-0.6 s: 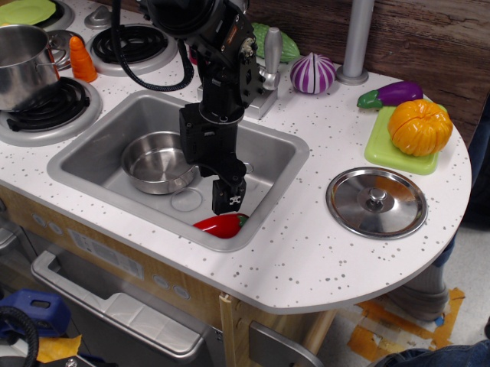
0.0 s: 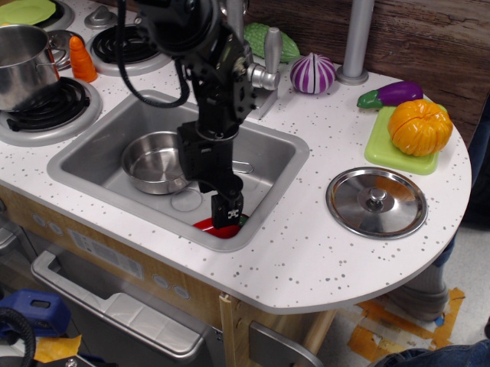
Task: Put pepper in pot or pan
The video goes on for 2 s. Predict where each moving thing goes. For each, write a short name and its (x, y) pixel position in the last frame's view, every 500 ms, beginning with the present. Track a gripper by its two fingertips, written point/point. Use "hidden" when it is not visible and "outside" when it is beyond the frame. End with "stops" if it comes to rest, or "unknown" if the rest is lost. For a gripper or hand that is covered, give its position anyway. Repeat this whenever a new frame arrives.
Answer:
red chili pepper: (220, 226) (220, 226) (220, 223) (194, 193) (153, 148)
black robot gripper: (227, 228)/(207, 193) (223, 240)/(207, 212) (220, 239)/(210, 223) (195, 207)/(187, 195) (155, 166)/(148, 152)

